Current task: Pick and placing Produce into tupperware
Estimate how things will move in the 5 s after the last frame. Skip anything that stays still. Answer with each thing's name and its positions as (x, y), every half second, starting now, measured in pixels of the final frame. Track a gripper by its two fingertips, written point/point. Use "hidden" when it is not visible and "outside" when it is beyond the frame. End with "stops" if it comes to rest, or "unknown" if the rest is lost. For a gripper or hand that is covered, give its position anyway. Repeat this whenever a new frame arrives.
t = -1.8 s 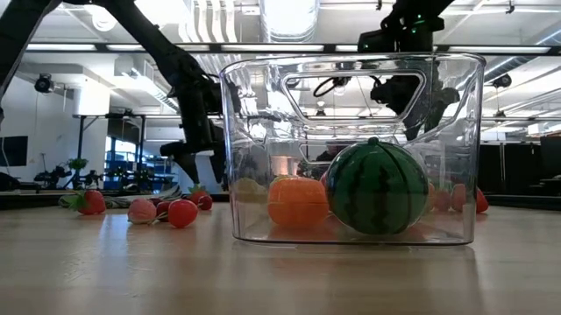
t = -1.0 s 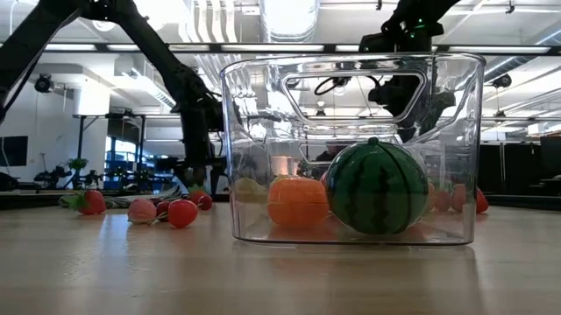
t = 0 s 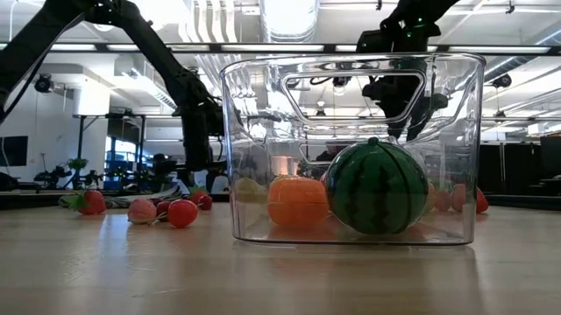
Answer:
dark red cherry: hidden hidden (256, 111) (270, 94) (281, 123) (274, 170) stops
robot's left gripper: (198, 201)/(206, 200) (236, 165)/(240, 164) (262, 109)/(265, 106) (289, 76)/(290, 71) (281, 124)/(291, 110) (255, 102)/(267, 83) (245, 105)/(253, 92) (244, 108)/(253, 97) stops
robot's right gripper: (394, 139)/(407, 141) (389, 136)/(404, 138) (389, 121)/(406, 123) (415, 71)/(435, 76) (457, 62)/(480, 67) (486, 118)/(509, 114) (453, 166)/(474, 165) (458, 181)/(486, 179) (456, 194)/(487, 192) (465, 202)/(495, 200) (465, 202)/(486, 202)

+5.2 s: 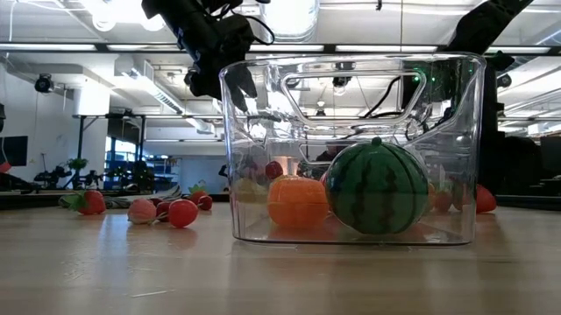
large red strawberry: (473, 198) (409, 114) hidden hidden hidden hidden hidden hidden hidden hidden hidden
leafy red strawberry: (198, 196) (198, 196) (198, 196) (198, 196) (198, 196) (198, 196) (198, 196) (199, 196) (202, 196) (207, 193) (230, 160)
robot's left gripper: (244, 109)/(253, 97) (244, 109)/(253, 98) (218, 122)/(227, 117) (194, 147)/(211, 145) (194, 172)/(209, 171) (204, 171)/(195, 179) (214, 188)/(205, 196) (199, 196)/(192, 200) (204, 195)/(198, 199) (209, 191)/(203, 195) (227, 160)/(225, 161)
robot's right gripper: (466, 202)/(485, 202) (397, 111)/(415, 127) (337, 72)/(360, 105) (343, 47)/(379, 60) (369, 34)/(403, 44) (374, 33)/(406, 45) stops

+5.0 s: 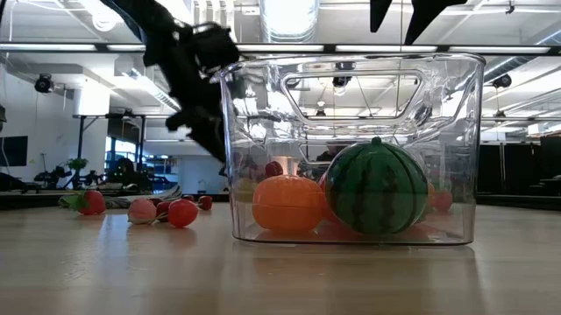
leafy red strawberry: (231, 157) (271, 100) hidden hidden hidden hidden hidden hidden hidden hidden hidden
small red strawberry: (441, 200) (441, 200) (441, 200) (441, 200) (441, 200) (441, 200) (441, 200) (442, 200) (425, 167) (382, 101) (344, 121)
robot's left gripper: (230, 155)/(227, 157) (273, 88)/(270, 87) (287, 111)/(292, 98) (258, 104)/(266, 80) (214, 124)/(221, 112) (220, 125)/(224, 121) (220, 126)/(222, 123) (221, 126)/(221, 124) (221, 126)/(221, 124) (221, 126)/(221, 124) (191, 135)/(191, 131)
robot's right gripper: (376, 33)/(407, 45) (386, 32)/(416, 42) (389, 27)/(416, 39) (417, 75)/(440, 78) (423, 169)/(462, 174) (428, 184)/(473, 189) (428, 200)/(472, 205) (437, 202)/(463, 204) (437, 196)/(456, 199) (371, 58)/(386, 73) (342, 85)/(363, 100)

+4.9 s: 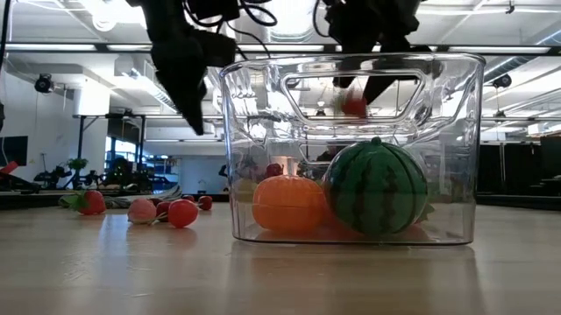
small red strawberry: (352, 106) (310, 182) stops
robot's left gripper: (199, 134)/(198, 129) (174, 138)/(183, 137) (171, 170)/(186, 170) (177, 200)/(187, 204) (189, 203)/(196, 205) (182, 203)/(188, 205) (184, 203)/(187, 204) (224, 144)/(226, 142) (287, 74)/(289, 65) (290, 106)/(304, 70) (262, 79)/(270, 44)
robot's right gripper: (346, 86)/(364, 101) (361, 57)/(392, 70) (397, 47)/(427, 59) (402, 62)/(432, 72) (405, 67)/(435, 76) (406, 69)/(436, 78) (406, 69)/(436, 78) (408, 69)/(437, 77) (410, 66)/(437, 75) (418, 70)/(447, 79) (407, 129)/(438, 135)

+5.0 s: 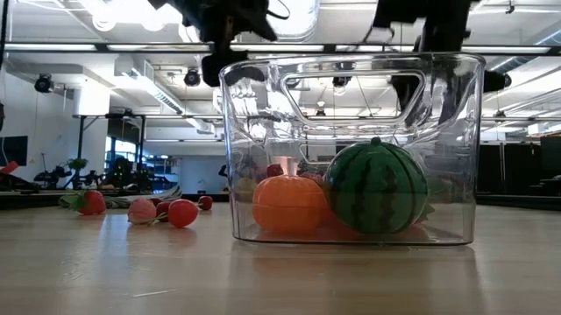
red toy tomato: hidden hidden hidden hidden hidden (415, 197) (416, 197) (417, 196) (401, 174) (356, 103) (373, 135)
robot's left gripper: (262, 79)/(270, 44) (248, 87)/(252, 64) (222, 116)/(226, 107) (221, 124)/(223, 120) (219, 125)/(219, 123) (225, 122)/(225, 120) (226, 121)/(226, 120) (227, 121)/(227, 119) (227, 121)/(228, 118) (224, 129)/(229, 124) (202, 153)/(210, 148)
robot's right gripper: (407, 129)/(438, 135) (397, 161)/(427, 163) (384, 165)/(411, 163) (394, 173)/(432, 171) (393, 185)/(438, 184) (397, 195)/(443, 196) (400, 199)/(446, 200) (405, 199)/(440, 199) (392, 183)/(426, 185) (331, 67)/(357, 89) (345, 68)/(376, 93)

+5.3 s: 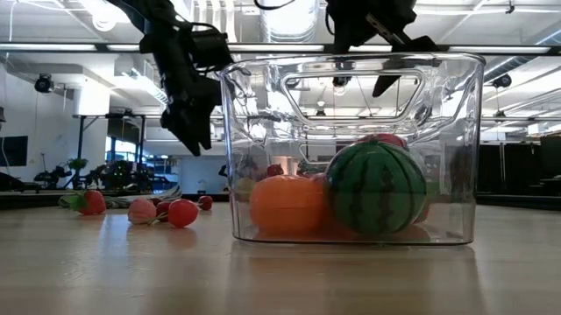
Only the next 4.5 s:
leafy red strawberry: (88, 202) (88, 202) (88, 202) (88, 202) (88, 202) (87, 202) (94, 201) (164, 158) (249, 109) (305, 159)
robot's left gripper: (197, 154)/(206, 149) (105, 166)/(113, 166) (89, 180)/(98, 181) (86, 189)/(99, 189) (83, 200)/(97, 202) (84, 202)/(93, 203) (73, 209)/(79, 211) (139, 181)/(144, 179) (266, 109)/(268, 99) (296, 135)/(306, 112)
robot's right gripper: (338, 66)/(375, 94) (348, 62)/(381, 86) (350, 63)/(380, 87) (354, 66)/(384, 88) (357, 68)/(387, 89) (358, 68)/(387, 89) (358, 68)/(387, 89) (358, 68)/(387, 89) (387, 58)/(422, 72) (402, 41)/(436, 58)

